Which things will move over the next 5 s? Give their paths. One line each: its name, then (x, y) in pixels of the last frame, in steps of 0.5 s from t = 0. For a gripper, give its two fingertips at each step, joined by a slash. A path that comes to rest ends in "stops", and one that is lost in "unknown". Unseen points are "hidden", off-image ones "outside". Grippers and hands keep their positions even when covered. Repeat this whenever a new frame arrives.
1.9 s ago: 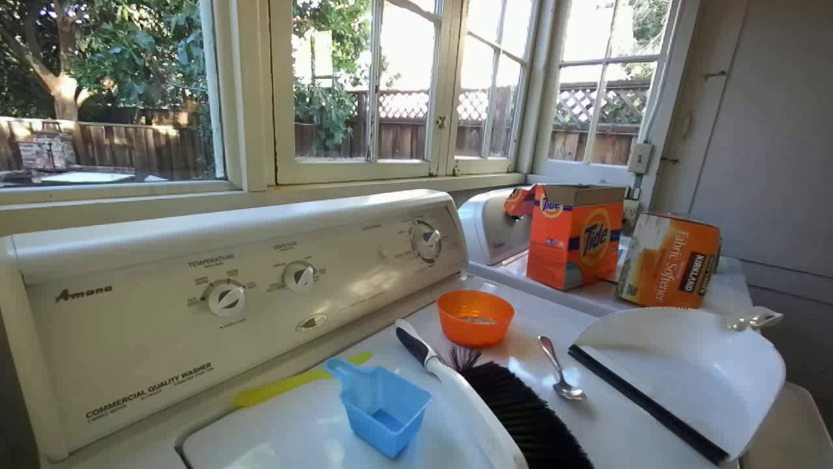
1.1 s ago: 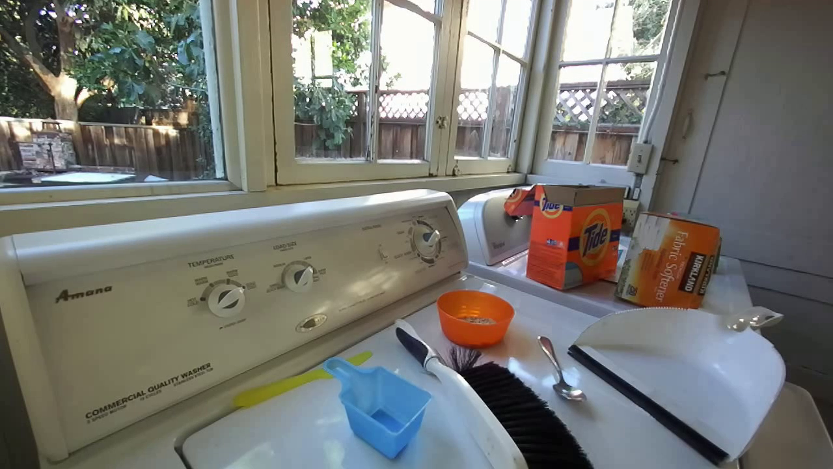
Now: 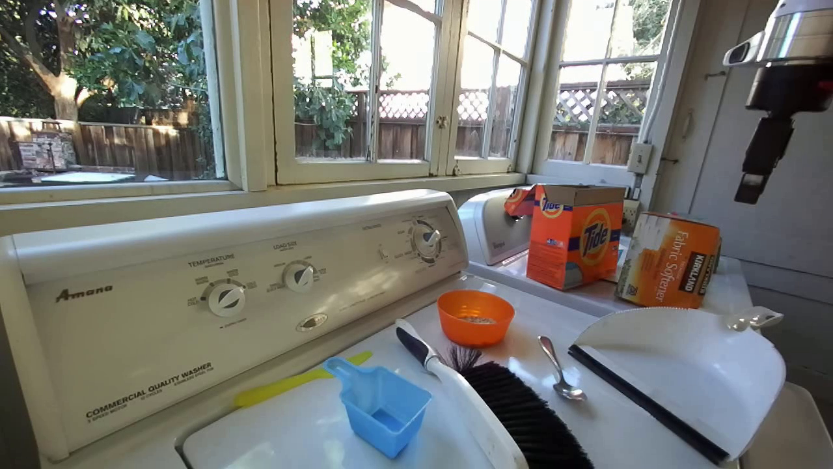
gripper: (751, 193)/(745, 203) (749, 192)/(743, 201) (745, 190)/(738, 199) (668, 185)/(661, 194) (631, 214)/(626, 227) (626, 224)/(617, 236) (599, 233)/(580, 243) (571, 247)/(548, 261) (546, 269)/(522, 287) (543, 277)/(520, 297) (539, 268)/(509, 283)

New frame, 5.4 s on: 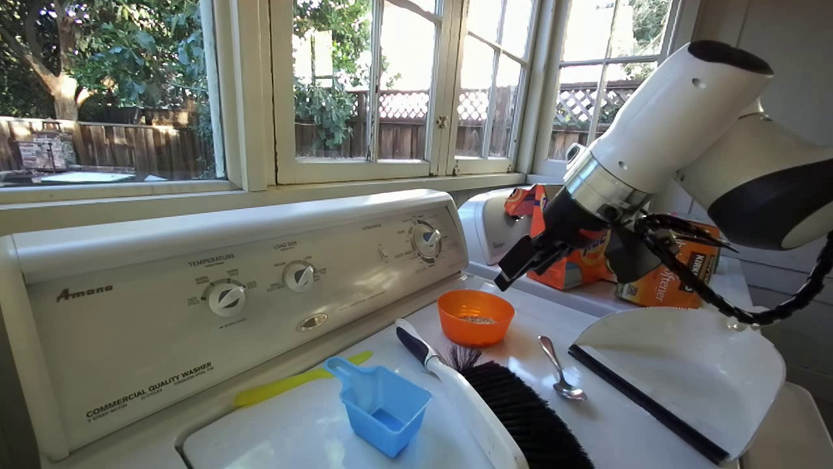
orange plastic bowl: (475, 318) (475, 318) (475, 318) (475, 318) (475, 318) (479, 314) (483, 309) (491, 294) (498, 285) (513, 289) (529, 289)
oat flakes: (476, 324) (476, 324) (476, 324) (476, 324) (476, 324) (480, 320) (484, 314) (493, 299) (502, 291) (517, 296) (530, 297)
gripper: (533, 272)/(500, 286) (533, 282)/(497, 295) (529, 287)/(492, 300) (517, 297)/(495, 304) (518, 302)/(496, 309) (506, 304)/(504, 305) (506, 292)/(504, 293) (510, 272)/(509, 272) (516, 261)/(515, 262) (525, 260)/(524, 261) (536, 256)/(536, 258)

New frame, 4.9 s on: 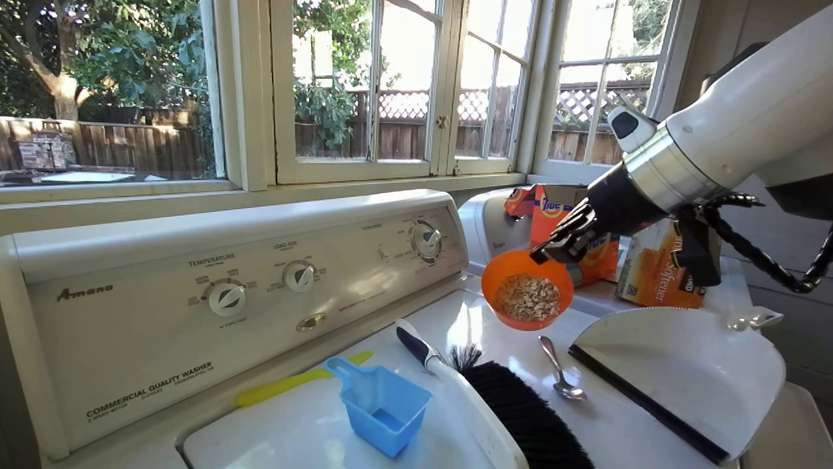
orange plastic bowl: (527, 289) (542, 286) (552, 290) (558, 292) (564, 293) (565, 294) (567, 295) (568, 296) (571, 298) (575, 303) (581, 309)
oat flakes: (528, 297) (541, 297) (548, 302) (554, 305) (560, 306) (560, 307) (561, 308) (562, 311) (565, 315) (569, 319) (575, 324)
gripper: (535, 257)/(534, 258) (547, 252)/(546, 253) (553, 254)/(552, 256) (560, 253)/(560, 256) (563, 252)/(563, 255) (563, 252)/(563, 255) (563, 250)/(562, 253) (560, 250)/(560, 253) (560, 249)/(560, 253) (560, 252)/(560, 255) (563, 258)/(563, 261)

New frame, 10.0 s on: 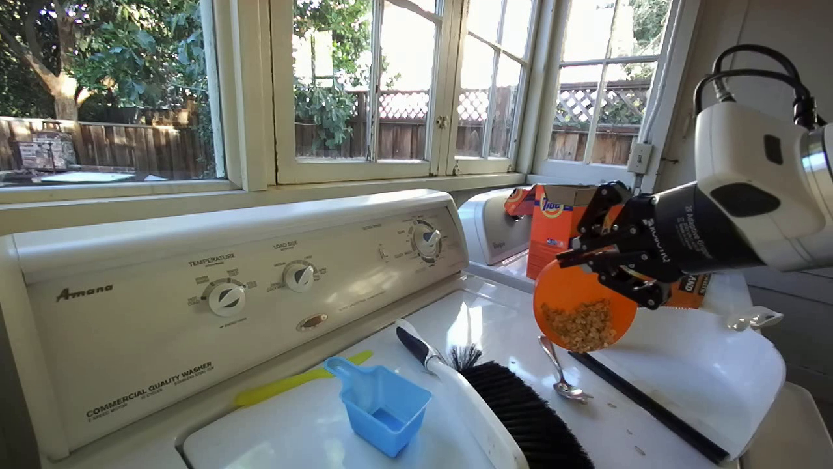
orange plastic bowl: (584, 304) (577, 304) (573, 307) (571, 307) (568, 307) (568, 308) (568, 307) (569, 304) (570, 298) (572, 291) (571, 286)
oat flakes: (577, 324) (571, 325) (567, 328) (566, 328) (563, 328) (562, 333) (563, 335) (564, 337) (563, 346) (563, 354) (561, 360)
gripper: (560, 258)/(561, 261) (552, 257)/(553, 260) (547, 262)/(548, 265) (546, 262)/(547, 265) (542, 260)/(543, 263) (541, 264)/(542, 268) (541, 263)/(543, 267) (542, 262)/(543, 265) (542, 261)/(543, 264) (546, 247)/(547, 250) (557, 245)/(558, 248)

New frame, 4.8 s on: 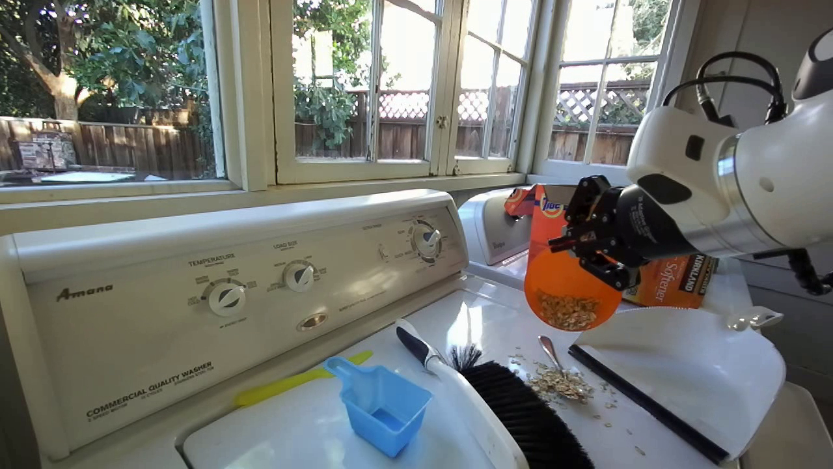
orange plastic bowl: (573, 287) (569, 285) (565, 283) (555, 281) (543, 283) (536, 288) (530, 294) (516, 298) (503, 300) (497, 304) (493, 306)
oat flakes: (562, 360) (560, 362) (557, 364) (554, 366) (553, 370) (553, 373) stops
gripper: (552, 243)/(553, 246) (564, 248)/(565, 251) (568, 243)/(568, 246) (564, 247)/(563, 249) (558, 251)/(557, 253) (553, 263)/(552, 264) (551, 272)/(549, 272) (537, 277)/(536, 277) (525, 280)/(523, 280) (518, 286)/(517, 286) (520, 285)/(509, 289)

